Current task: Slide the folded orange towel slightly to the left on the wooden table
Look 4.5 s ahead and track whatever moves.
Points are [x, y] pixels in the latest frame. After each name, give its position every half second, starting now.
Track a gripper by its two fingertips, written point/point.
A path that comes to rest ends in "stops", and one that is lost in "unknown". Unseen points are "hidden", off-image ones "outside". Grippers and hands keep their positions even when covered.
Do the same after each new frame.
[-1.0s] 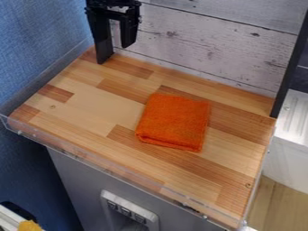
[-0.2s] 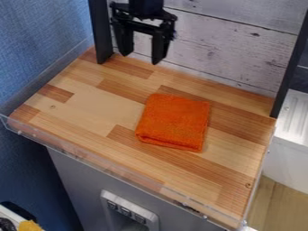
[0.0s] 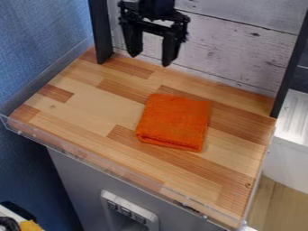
folded orange towel: [174, 122] [174, 122] [174, 122] [173, 123] [173, 123] [173, 123] [172, 123] [159, 124] [154, 124] [154, 124]
black robot gripper: [134, 57]/[166, 66] [153, 66]/[188, 77] [177, 81]/[195, 86] [176, 96]/[190, 100] [175, 111]/[185, 113] [174, 126]/[180, 127] [174, 129]/[178, 130] [158, 126]/[167, 128] [150, 113]/[172, 119] [147, 97]/[181, 108]

